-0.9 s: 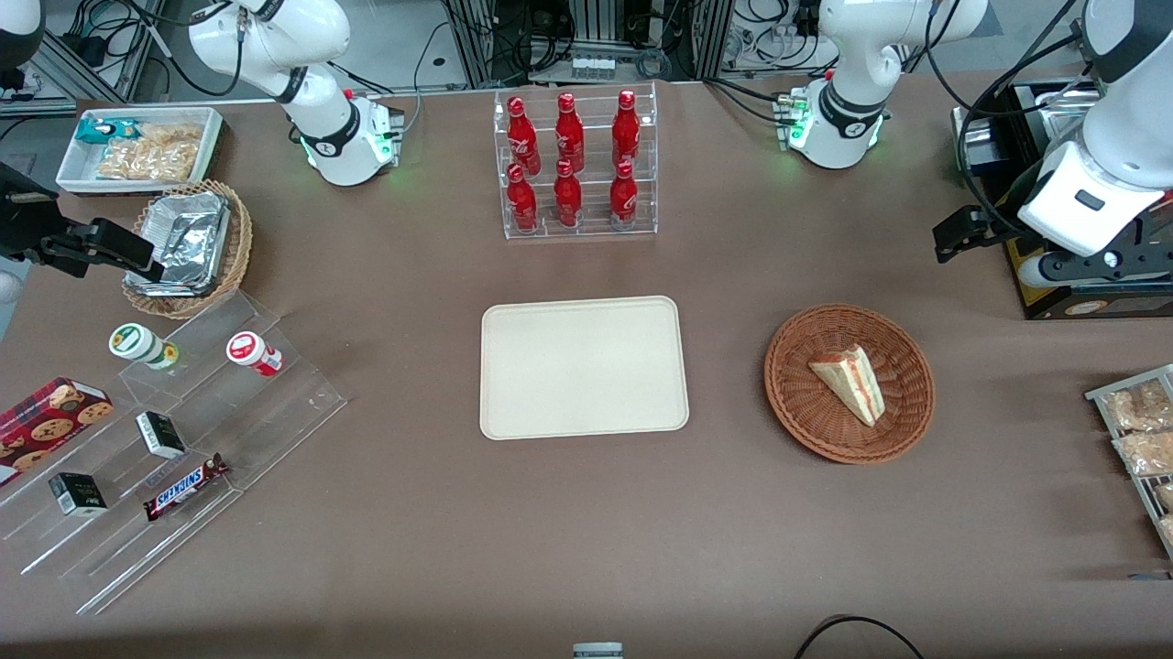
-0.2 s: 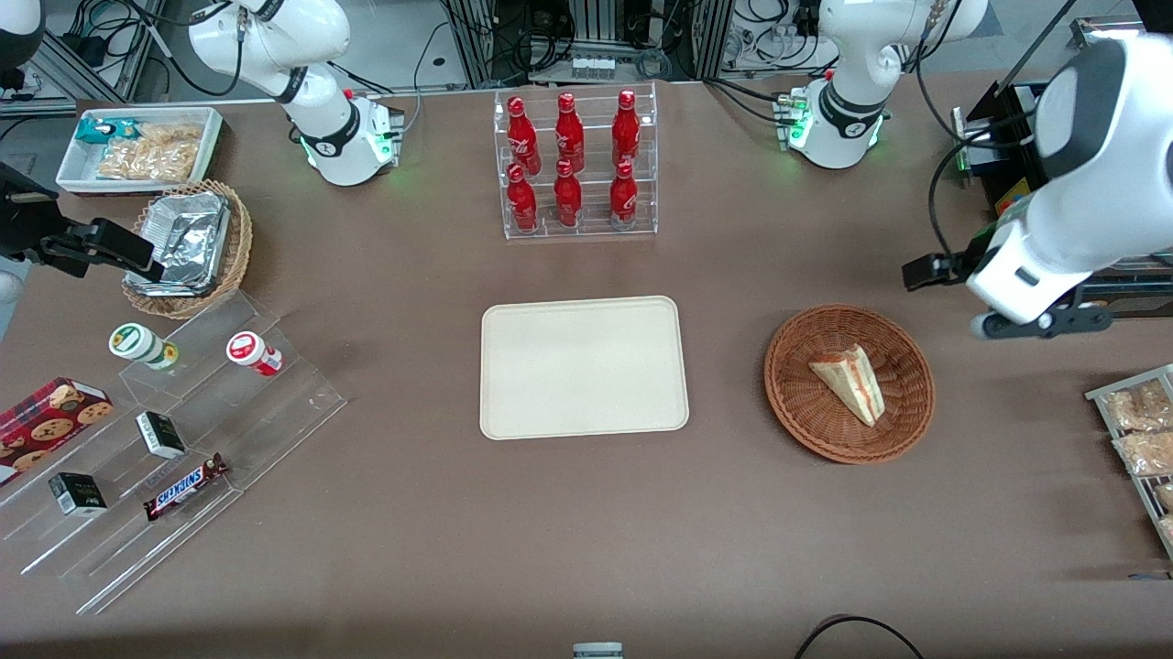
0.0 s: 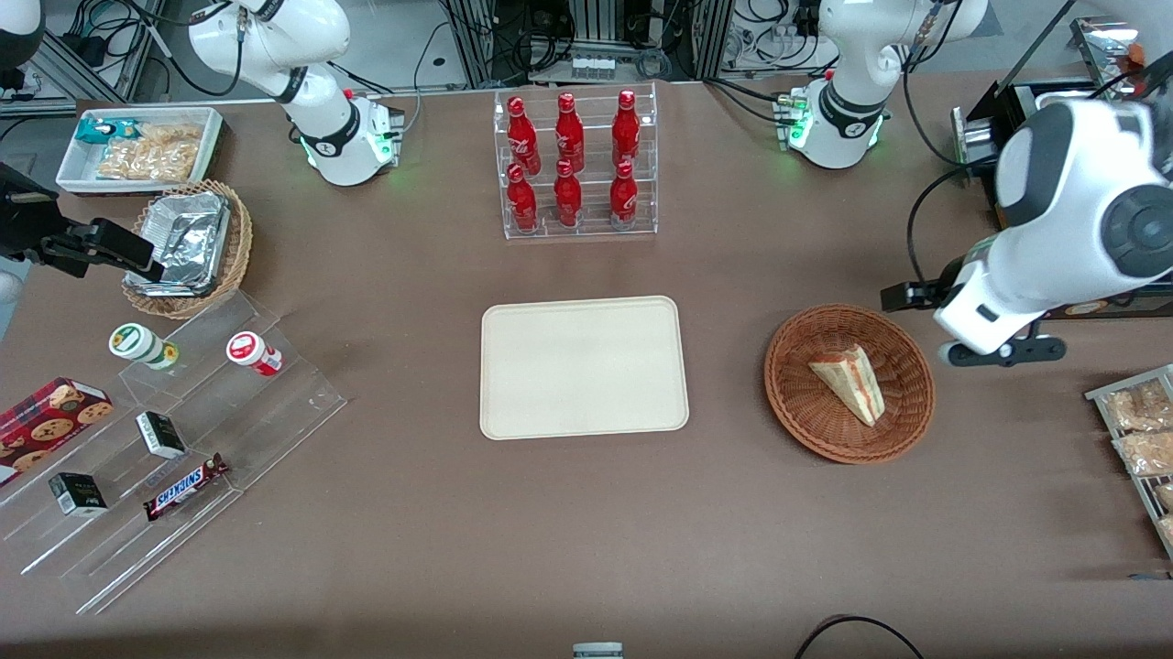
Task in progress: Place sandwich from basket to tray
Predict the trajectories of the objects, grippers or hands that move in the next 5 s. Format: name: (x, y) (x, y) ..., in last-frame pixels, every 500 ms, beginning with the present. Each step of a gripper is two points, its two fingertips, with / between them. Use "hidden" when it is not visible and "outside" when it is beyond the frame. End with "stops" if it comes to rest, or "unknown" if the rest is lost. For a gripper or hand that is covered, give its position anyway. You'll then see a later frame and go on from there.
wrapped triangular sandwich: (850, 383) (850, 383) (850, 383) (850, 383) (850, 383) (852, 383) (856, 383) (859, 383) (830, 382) (756, 381) (681, 381)
gripper: (892, 304)/(957, 298) (856, 333)/(914, 329) (844, 347)/(896, 336) (842, 364)/(883, 337) (843, 379)/(873, 343) (837, 380)/(867, 344) (840, 379)/(858, 356) (856, 373)/(861, 367) (842, 362)/(849, 358) (750, 362)/(758, 360) (677, 362)/(685, 361)

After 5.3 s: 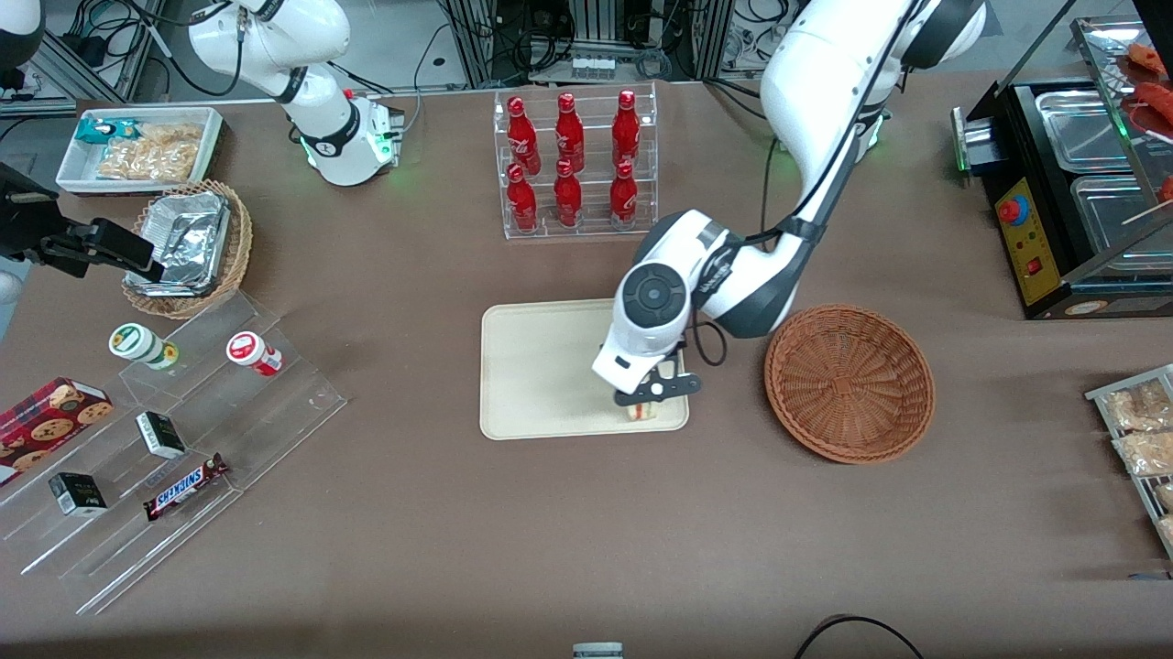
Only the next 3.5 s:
wrapped triangular sandwich: (638, 381) (596, 376) (585, 372) stops
gripper: (639, 358)/(647, 357) (594, 359)/(602, 357) (581, 351)/(591, 349) (561, 358)/(600, 348) (586, 357)/(637, 341) (661, 366)/(714, 348) (780, 346)/(840, 337) (873, 305)/(939, 301)

